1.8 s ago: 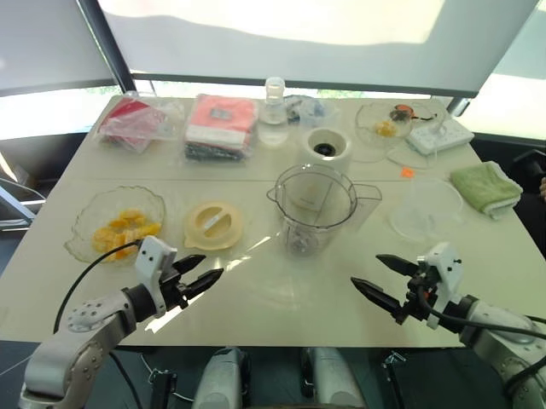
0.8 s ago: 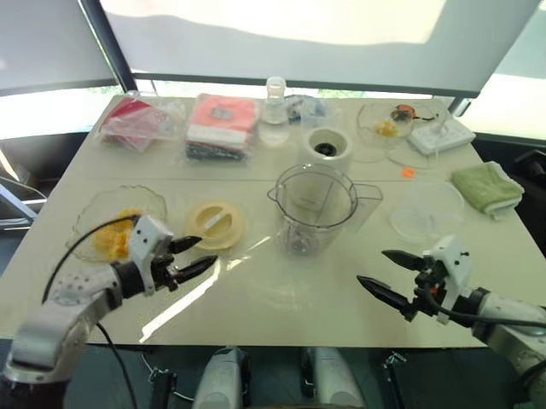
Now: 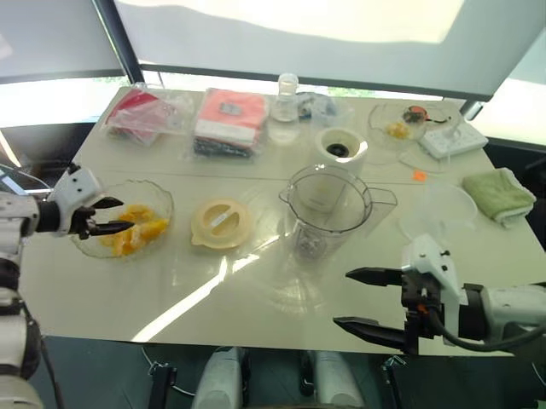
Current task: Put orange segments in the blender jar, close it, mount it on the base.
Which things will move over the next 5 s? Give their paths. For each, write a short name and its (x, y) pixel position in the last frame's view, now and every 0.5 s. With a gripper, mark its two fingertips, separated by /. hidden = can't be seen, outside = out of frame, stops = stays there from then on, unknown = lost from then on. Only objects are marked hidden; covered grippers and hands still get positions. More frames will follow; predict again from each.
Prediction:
peeled orange segments: (143, 230) (143, 230) (143, 230) (146, 228) (134, 211) (157, 149) (273, 117) (330, 164) (327, 182) (309, 220) (298, 233)
left gripper: (124, 203)/(135, 224) (148, 216)/(154, 238) (154, 220)/(156, 239) (154, 224)/(158, 234) (142, 210)/(147, 215) (168, 150)/(173, 156) (282, 121)/(288, 129) (334, 161)/(339, 183) (336, 174)/(333, 201) (341, 172)/(335, 196) (316, 138)/(321, 160)
right gripper: (333, 320)/(345, 274) (330, 314)/(350, 275) (327, 310)/(348, 273) (324, 308)/(345, 271) (319, 308)/(341, 272) (329, 302)/(351, 272) (351, 288)/(378, 269) (353, 278)/(383, 263) (354, 269)/(385, 254) (357, 265)/(389, 251) (406, 251)/(449, 248)

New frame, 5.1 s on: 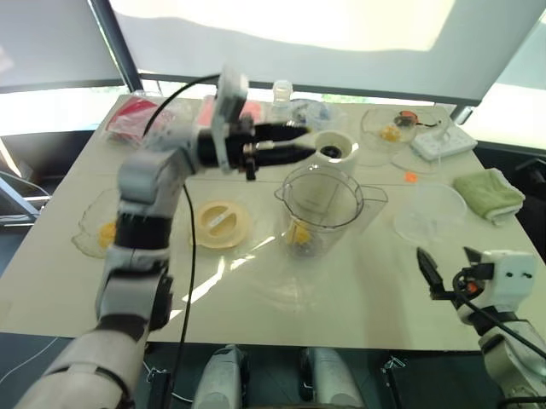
clear plastic measuring cup: (427, 210) (427, 210) (427, 210) (427, 210) (427, 210) (432, 199) (440, 180) (449, 160) (412, 104) (384, 121) (367, 144)
left gripper: (310, 130)/(317, 151) (289, 194)/(297, 217) (286, 199)/(293, 222) (286, 199)/(293, 223) (287, 197)/(295, 222) (283, 194)/(289, 218) (274, 188)/(281, 212) (266, 182)/(273, 205) (272, 160)/(278, 183) (276, 170)/(282, 193) (270, 171)/(275, 195)
right gripper: (418, 247)/(464, 247) (468, 237)/(507, 242) (454, 234)/(495, 238) (443, 230)/(482, 232) (441, 227)/(476, 227) (447, 210)/(474, 209) (463, 186)/(481, 185) (479, 162)/(488, 160) (451, 89)/(460, 83) (417, 92)/(426, 85) (395, 102)/(400, 95)

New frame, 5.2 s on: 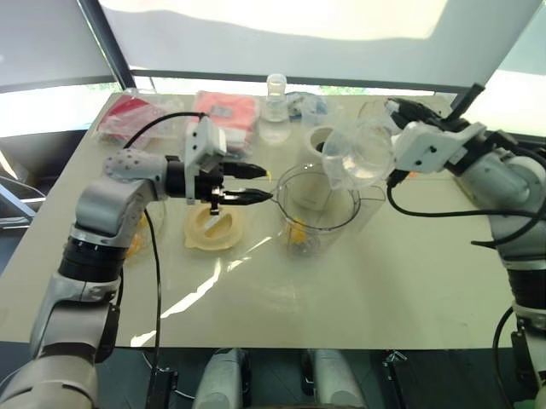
clear plastic measuring cup: (361, 153) (354, 153) (352, 149) (354, 147) (409, 116) (442, 121) (441, 162) (439, 203) (428, 202) stops
left gripper: (268, 172)/(273, 196) (270, 172)/(275, 196) (271, 172)/(277, 196) (271, 172)/(277, 196) (272, 172)/(277, 195) (274, 168)/(280, 191) (276, 162)/(285, 183) (278, 155)/(289, 176) (278, 156)/(289, 176) (267, 152)/(277, 171) (224, 145)/(234, 163)
right gripper: (386, 106)/(390, 99) (376, 101)/(380, 94) (373, 95)/(377, 87) (373, 94)/(377, 86) (446, 95)/(452, 88) (481, 124)/(490, 120) (468, 169)/(476, 167) (454, 215)/(462, 215) (437, 218)/(463, 220) (439, 220)/(485, 224) (454, 231)/(508, 237)

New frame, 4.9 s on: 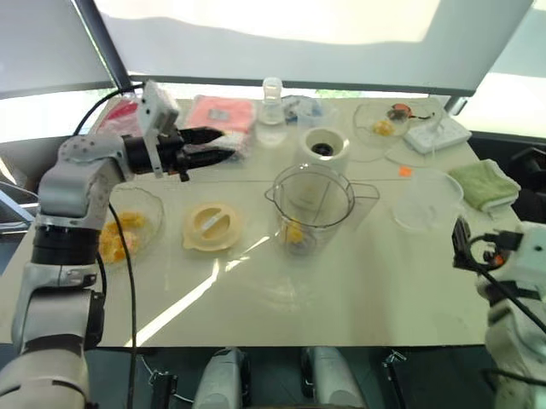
pale yellow blender lid: (214, 226) (214, 226) (214, 226) (216, 226) (221, 226) (243, 126) (304, 152) (323, 183) (325, 190) (327, 191) (329, 192)
left gripper: (224, 133)/(235, 152) (221, 193)/(229, 206) (220, 204)/(229, 217) (225, 214)/(232, 227) (227, 215)/(233, 225) (248, 108)/(253, 126) (314, 135)/(313, 155) (336, 173)/(329, 190) (338, 181)/(331, 197) (340, 181)/(334, 197) (343, 181)/(337, 197)
right gripper: (460, 216)/(518, 225) (431, 294)/(470, 286) (401, 279)/(437, 272) (391, 277)/(426, 269) (389, 271)/(425, 264) (387, 252)/(424, 244) (367, 240)/(404, 232) (355, 222)/(392, 212) (354, 216)/(389, 206) (351, 217)/(385, 206) (348, 218)/(381, 205)

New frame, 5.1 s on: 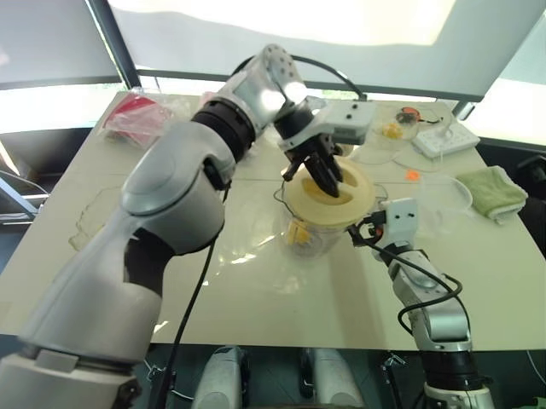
peeled orange segments: (296, 233) (297, 233) (299, 234) (298, 234) (299, 234) (303, 234) (306, 235) (304, 235) (308, 230) (341, 193) (367, 113)
pale yellow blender lid: (329, 192) (327, 193) (325, 195) (323, 194) (320, 195) (323, 195) (326, 197) (325, 196) (328, 189) (377, 132) (424, 20)
clear blender jar: (317, 210) (319, 210) (322, 210) (321, 210) (320, 210) (323, 211) (325, 213) (325, 212) (329, 207) (370, 164) (405, 75)
left gripper: (343, 181)/(338, 197) (340, 182)/(335, 198) (336, 185)/(333, 200) (333, 184)/(331, 199) (330, 183)/(329, 199) (334, 181)/(335, 196) (335, 182)/(338, 197) (337, 174)/(342, 193) (331, 143)/(340, 164) (252, 138)/(266, 152) (247, 171)/(260, 188)
right gripper: (347, 218)/(381, 204) (349, 217)/(380, 204) (354, 215)/(377, 205) (361, 211)/(369, 207) (359, 210)/(366, 206) (363, 211)/(369, 208) (365, 213)/(372, 210) (364, 212)/(371, 209) (369, 207)/(376, 204) (411, 169)/(418, 166) (451, 79)/(459, 75)

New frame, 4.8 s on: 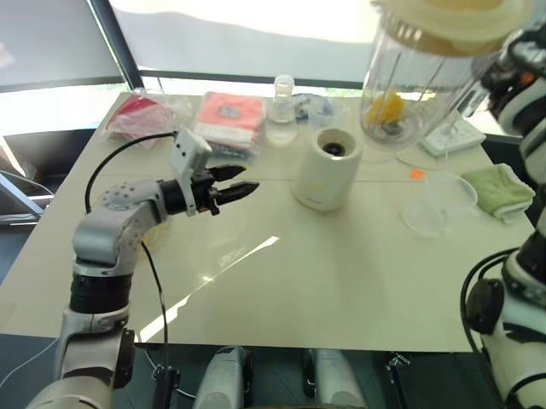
peeled orange segments: (385, 109) (340, 118) (332, 123) (326, 124) (327, 127) (326, 129) (326, 130) stops
pale yellow blender lid: (455, 10) (379, 34) (370, 38) (363, 40) (364, 47) (361, 52) (360, 56) (356, 62) stops
clear blender jar: (429, 71) (368, 83) (359, 86) (353, 88) (354, 92) (351, 95) (350, 97) (347, 102) stops
left gripper: (247, 168)/(259, 184) (247, 176)/(260, 193) (247, 182)/(261, 199) (247, 184)/(261, 200) (248, 185)/(262, 201) (248, 186)/(262, 202) (248, 187)/(262, 203) (248, 186)/(262, 203) (249, 185)/(263, 202) (249, 182)/(264, 198) (249, 181)/(264, 196)
right gripper: (480, 77)/(488, 72) (407, 84)/(415, 79) (398, 86)/(405, 82) (391, 86)/(398, 82) (391, 92)/(398, 87) (388, 96)/(396, 92) (387, 99)/(394, 95) (385, 102)/(392, 98) (384, 102)/(392, 97) (382, 102)/(389, 97) (379, 102)/(386, 98)

